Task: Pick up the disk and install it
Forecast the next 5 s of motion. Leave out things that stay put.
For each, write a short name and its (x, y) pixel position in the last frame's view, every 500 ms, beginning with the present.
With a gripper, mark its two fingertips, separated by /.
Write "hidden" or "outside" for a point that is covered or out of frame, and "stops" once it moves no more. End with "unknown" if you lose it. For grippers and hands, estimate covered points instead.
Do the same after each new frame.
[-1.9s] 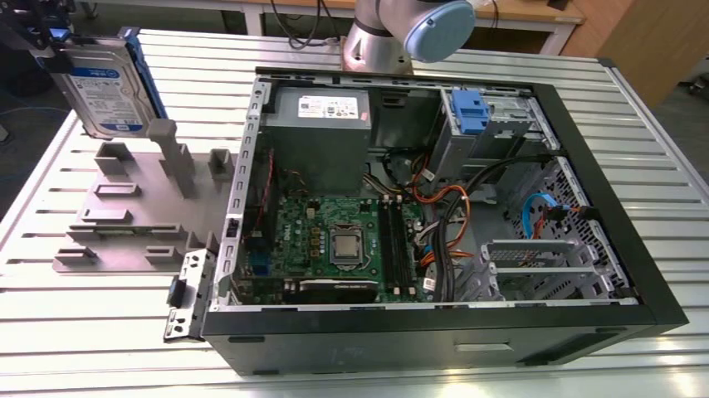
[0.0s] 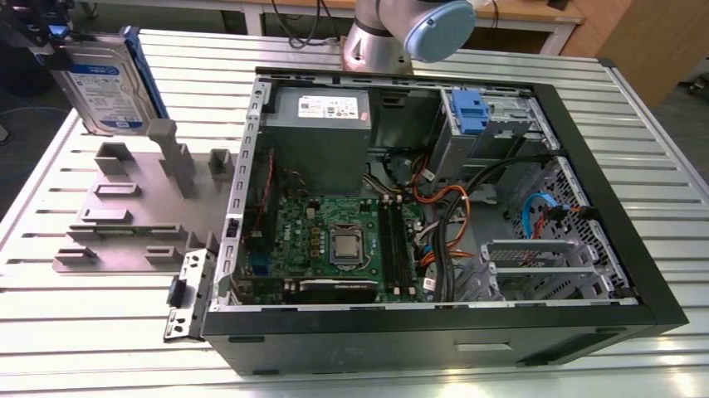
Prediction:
hard disk in blue caddy: (107, 84) (107, 81) (106, 78) (105, 76) (105, 74) (104, 72) (104, 71) stops
gripper: (74, 57)/(64, 70) (72, 53)/(62, 66) (71, 50)/(60, 63) (69, 48)/(59, 61) (68, 46)/(58, 59) (67, 44)/(57, 57) (66, 43)/(56, 55) (66, 41)/(55, 54) stops

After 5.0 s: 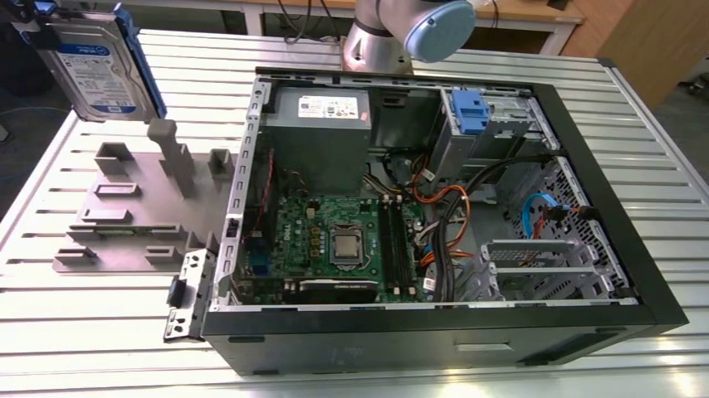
gripper: (63, 37)/(52, 50) (62, 35)/(51, 48) (62, 34)/(51, 47) (61, 34)/(50, 47) (61, 33)/(49, 46) (59, 31)/(48, 44) (58, 28)/(47, 41) (56, 26)/(45, 38) stops

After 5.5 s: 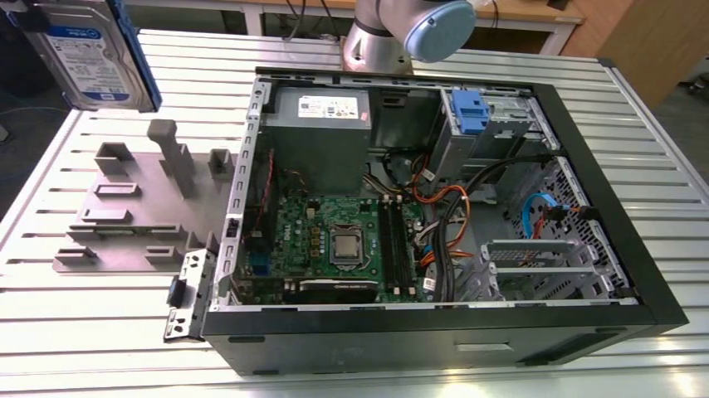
hard disk in blue caddy: (95, 52) (95, 51) (94, 49) (94, 48) (93, 47) (93, 45) (92, 43) (91, 40) (90, 38) (89, 34) (87, 31)
gripper: (53, 19)/(41, 32) (52, 18)/(40, 30) (51, 16)/(39, 29) (50, 14)/(37, 27) (49, 13)/(37, 26) (49, 13)/(37, 25) (47, 11)/(35, 23) (45, 6)/(32, 19) (42, 1)/(29, 13) outside/(26, 9) outside/(24, 6)

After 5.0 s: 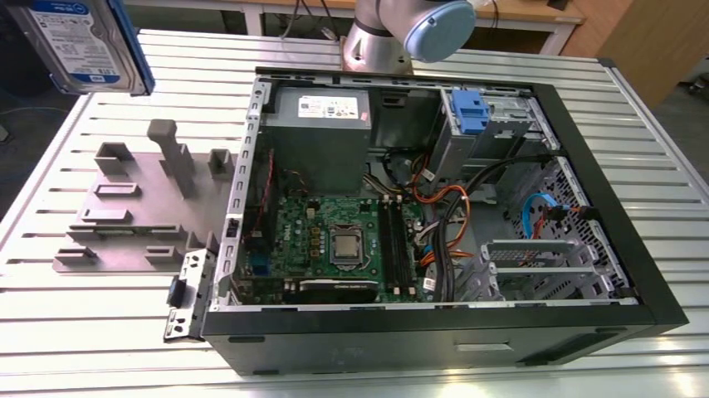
hard disk in blue caddy: (87, 31) (86, 28) (84, 26) (84, 24) (83, 23) (82, 22) (82, 20) (81, 19) (80, 17) stops
gripper: outside/(24, 6) outside/(22, 3) outside outside outside outside outside outside outside stops

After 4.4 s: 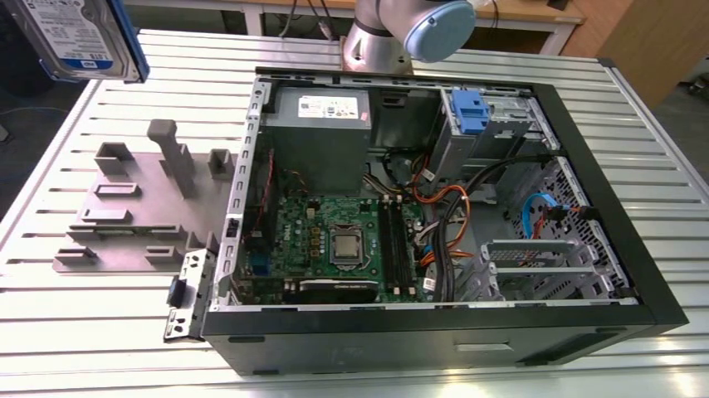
hard disk in blue caddy: (80, 15) (79, 13) (78, 11) (77, 9) (75, 6) (73, 3) (71, 1) stops

